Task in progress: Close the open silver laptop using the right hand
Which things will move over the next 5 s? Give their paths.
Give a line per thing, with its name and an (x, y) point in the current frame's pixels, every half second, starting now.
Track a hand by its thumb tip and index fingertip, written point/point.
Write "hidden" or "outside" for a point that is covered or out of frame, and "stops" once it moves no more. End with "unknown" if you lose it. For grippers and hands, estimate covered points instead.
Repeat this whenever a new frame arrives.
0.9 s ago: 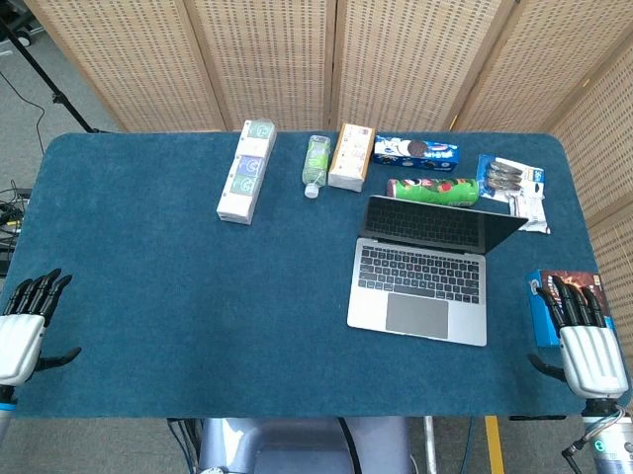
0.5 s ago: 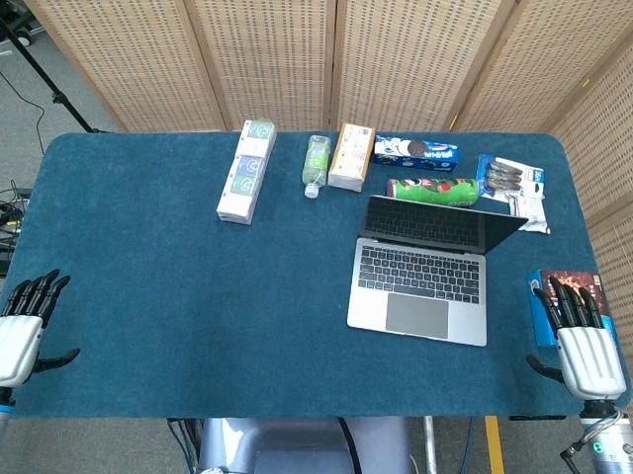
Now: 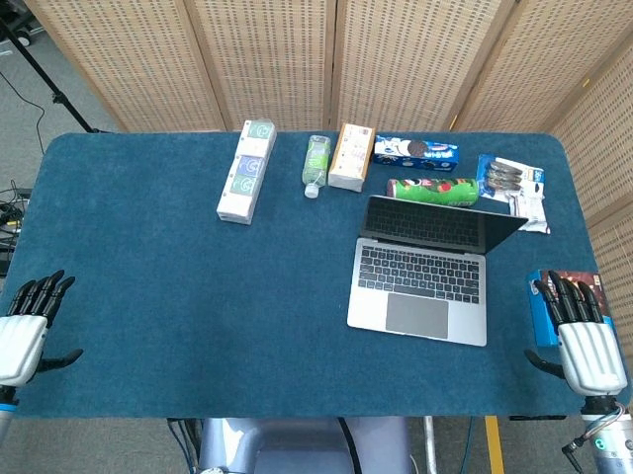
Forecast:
silver laptop: (427, 269) (427, 269) (427, 269) (427, 269) (427, 269) (427, 271) (426, 276) (424, 281) (422, 286) stops
left robot hand: (82, 351)/(74, 278) (82, 351)/(75, 278) (83, 352)/(76, 279) (85, 354)/(79, 280) (89, 357)/(86, 284) (93, 360)/(92, 287) (96, 362)/(98, 289) (98, 365)/(102, 292) (99, 368)/(104, 294) (98, 370)/(104, 296) (96, 372)/(102, 297)
right robot hand: (525, 352)/(535, 281) (507, 324)/(510, 253) (475, 296)/(467, 226) (437, 271)/(420, 204) (434, 257)/(416, 193) (436, 256)/(422, 199) (436, 265)/(423, 212) (435, 276)/(421, 221) (437, 287)/(422, 233) (443, 303)/(429, 251) (444, 319)/(430, 269)

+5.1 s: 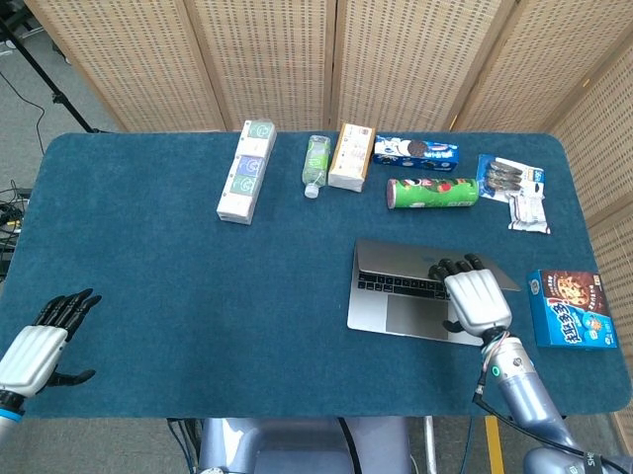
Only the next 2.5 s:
right robot hand: (444, 323)/(430, 274) (447, 334)/(435, 286) (449, 347)/(436, 300) (446, 362)/(436, 314) (445, 367)/(435, 317) (446, 346)/(435, 287)

